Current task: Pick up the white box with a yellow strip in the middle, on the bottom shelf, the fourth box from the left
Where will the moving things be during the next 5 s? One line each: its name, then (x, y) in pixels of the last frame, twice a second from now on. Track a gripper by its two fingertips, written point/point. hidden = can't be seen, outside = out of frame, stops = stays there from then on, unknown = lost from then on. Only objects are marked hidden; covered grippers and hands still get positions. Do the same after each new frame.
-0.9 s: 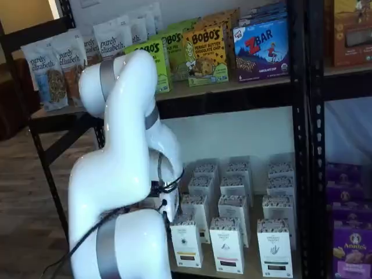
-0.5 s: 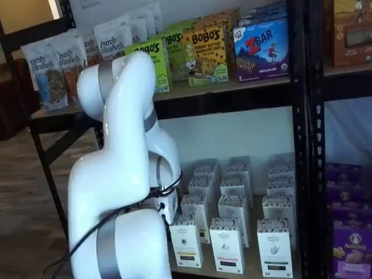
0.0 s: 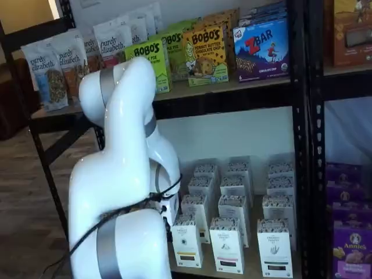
gripper: (170, 235)/(176, 215) (172, 234)/(177, 215) (174, 229)/(180, 210) (177, 226)/(182, 208) (180, 226)/(185, 208) (183, 227)/(188, 211) (184, 229)/(189, 212) (185, 228)/(188, 215) stops

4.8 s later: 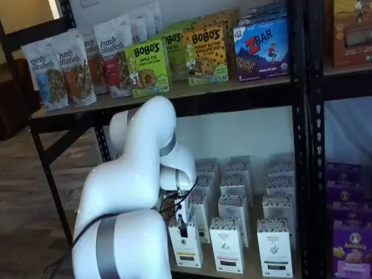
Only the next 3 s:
white box with yellow strip: (186, 242) (183, 244) (181, 247) (178, 249) (174, 253) (171, 253) (169, 249)
gripper: (184, 229)/(187, 217) (182, 229)/(186, 217) (179, 231)/(182, 219) (172, 234)/(176, 222) (167, 239)/(171, 226) (163, 239)/(168, 225) (160, 229)/(165, 215)

